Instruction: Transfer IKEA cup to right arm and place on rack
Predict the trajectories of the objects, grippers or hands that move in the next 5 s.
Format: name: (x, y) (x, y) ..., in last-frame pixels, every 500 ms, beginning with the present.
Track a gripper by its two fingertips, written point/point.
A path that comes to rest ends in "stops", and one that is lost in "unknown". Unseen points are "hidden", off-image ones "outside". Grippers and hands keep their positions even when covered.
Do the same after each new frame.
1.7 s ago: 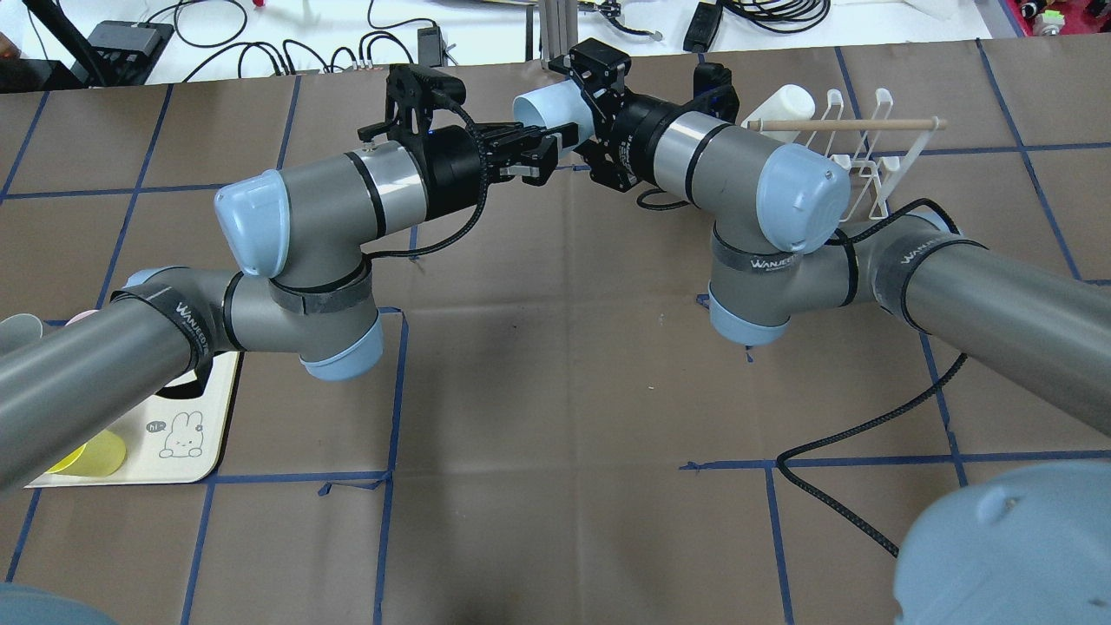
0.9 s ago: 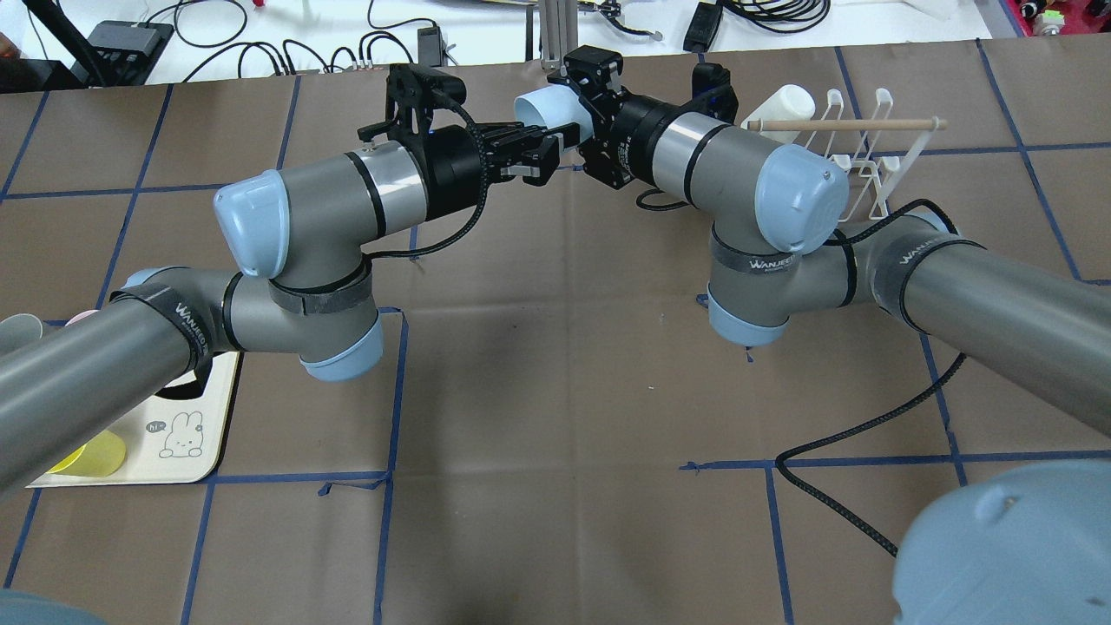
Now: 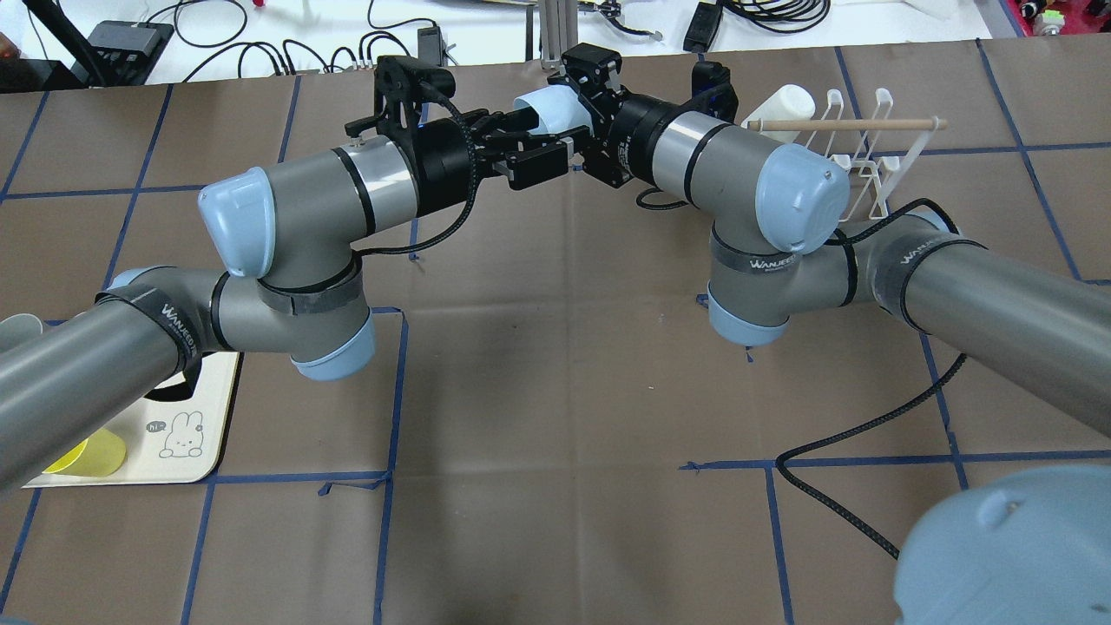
light blue cup: (554, 113) (572, 108) (610, 97) (708, 68) (829, 39) (888, 32) (897, 49) (889, 67) (884, 77) (873, 99) (867, 118)
robot's left gripper: (540, 116)/(585, 134) (472, 105)/(522, 118) (399, 99)/(449, 97) (346, 114)/(402, 97) (329, 164)/(399, 153) (264, 188)/(348, 186) (253, 203)/(339, 202) (254, 211)/(339, 210) (253, 207)/(338, 207) (252, 204)/(338, 204) (252, 198)/(337, 198)
robot's right gripper: (552, 77)/(561, 123) (554, 76)/(563, 122) (603, 48)/(617, 89) (687, 29)/(719, 44) (802, 10)/outside outside (862, 33)/(902, 21) (857, 47)/(896, 35) (852, 59)/(891, 48) (857, 58)/(897, 47) (852, 61)/(915, 43)

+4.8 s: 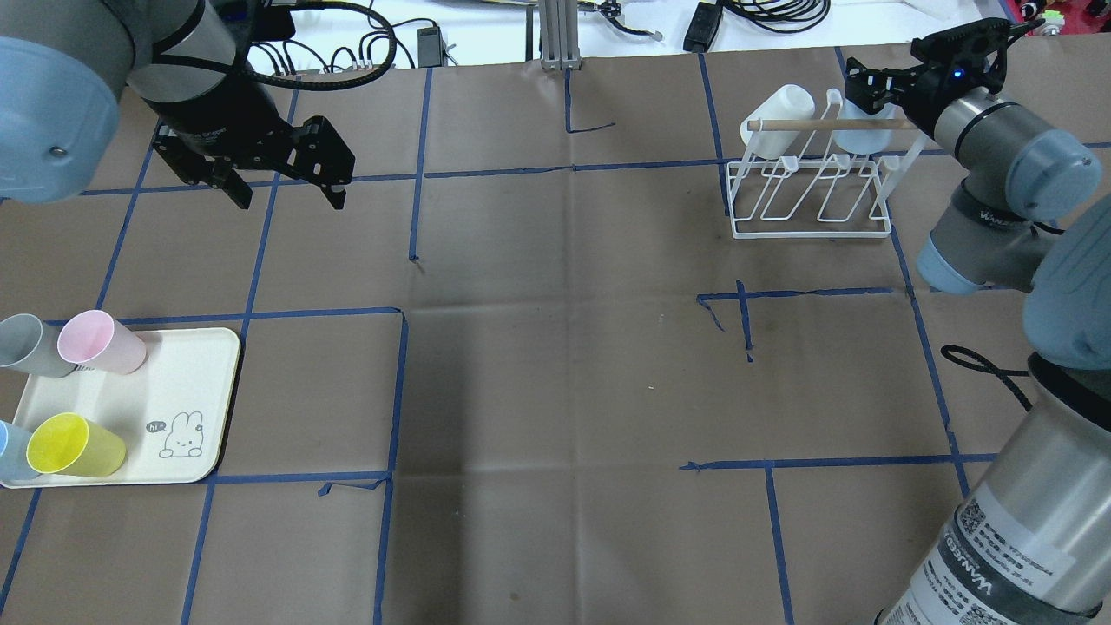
robot's right gripper: (854, 61)/(910, 45) (854, 58)/(917, 40) (866, 29)/(932, 12) (873, 7)/outside (828, 66)/(893, 66) (783, 202)/(853, 200) (789, 290)/(875, 284) (816, 277)/(915, 269) (781, 269)/(876, 257) stops

